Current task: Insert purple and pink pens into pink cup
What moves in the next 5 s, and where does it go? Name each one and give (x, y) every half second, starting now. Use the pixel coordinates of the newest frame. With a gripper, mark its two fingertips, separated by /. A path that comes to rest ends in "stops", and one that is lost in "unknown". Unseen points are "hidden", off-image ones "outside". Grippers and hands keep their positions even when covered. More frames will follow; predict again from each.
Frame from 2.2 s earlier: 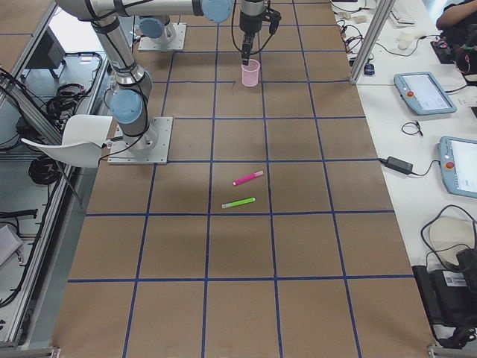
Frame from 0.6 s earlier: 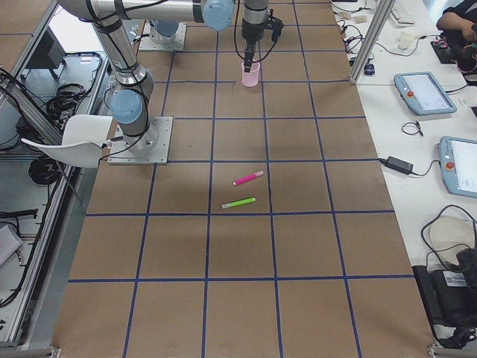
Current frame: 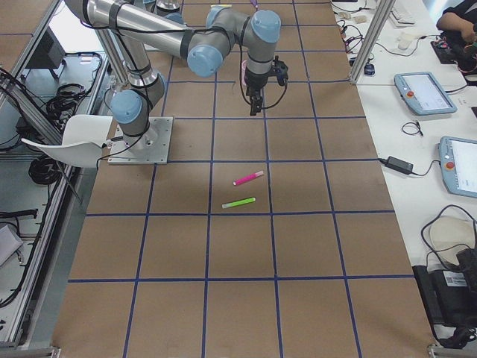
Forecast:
pink pen: (248, 178) (248, 178) (248, 178) (248, 178) (248, 178) (248, 178) (248, 178) (249, 172) (252, 157) (262, 113) (256, 90)
robot's left gripper: outside outside/(254, 1) outside/(251, 4) outside/(250, 6) (258, 2)/(250, 8) (257, 5)/(251, 9) (256, 6)/(253, 8) (256, 4)/(255, 5) (260, 0)/(258, 2) stops
robot's right gripper: (249, 97)/(253, 116) (248, 137)/(256, 156) (245, 160)/(256, 178) (241, 167)/(253, 183) (239, 172)/(249, 187) (238, 174)/(247, 187) (240, 179)/(243, 183) (240, 180)/(242, 183) (247, 160)/(249, 163) (259, 116)/(262, 118) (256, 82)/(259, 83)

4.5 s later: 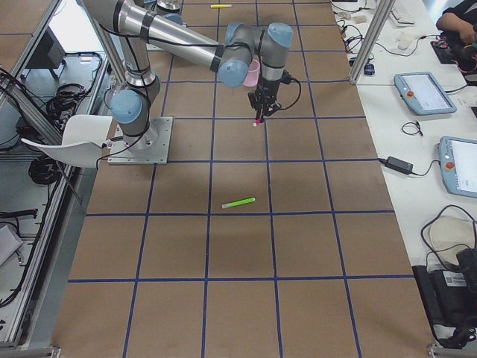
pink pen: (262, 115) (257, 92) (251, 70) (248, 59) (248, 60) (248, 64) (250, 71) stops
robot's left gripper: outside/(260, 0) outside/(261, 0) (262, 2)/(261, 3) (263, 3)/(261, 4) (264, 5)/(262, 6) (265, 5)/(263, 6) (265, 5)/(264, 6) (268, 6)/(266, 8) (275, 20)/(274, 22) (274, 34)/(273, 35) (270, 39)/(269, 40)
robot's right gripper: (258, 121)/(261, 123) (257, 84)/(260, 85) (248, 71)/(252, 71) (246, 65)/(249, 65) (245, 67)/(249, 67) (246, 67)/(250, 68) (242, 64)/(257, 64) (252, 62)/(271, 68) (254, 65)/(266, 79) (246, 66)/(249, 82) (248, 60)/(250, 75)

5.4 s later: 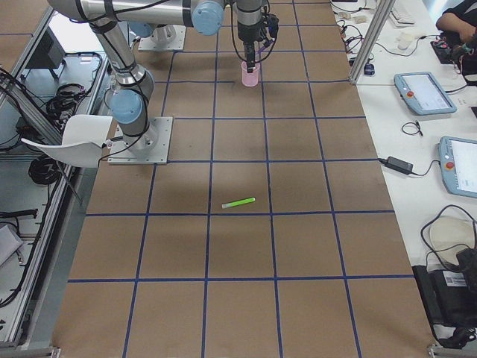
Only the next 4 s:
purple pen: (265, 46) (262, 52) (259, 57) (256, 62) (253, 68) (252, 71) stops
robot's left gripper: (269, 45)/(269, 47) (268, 51)/(267, 53) (265, 57)/(264, 58) (263, 60)/(261, 64) (261, 61)/(257, 68) (266, 55)/(263, 62) (271, 28)/(272, 36) outside/(263, 6) outside

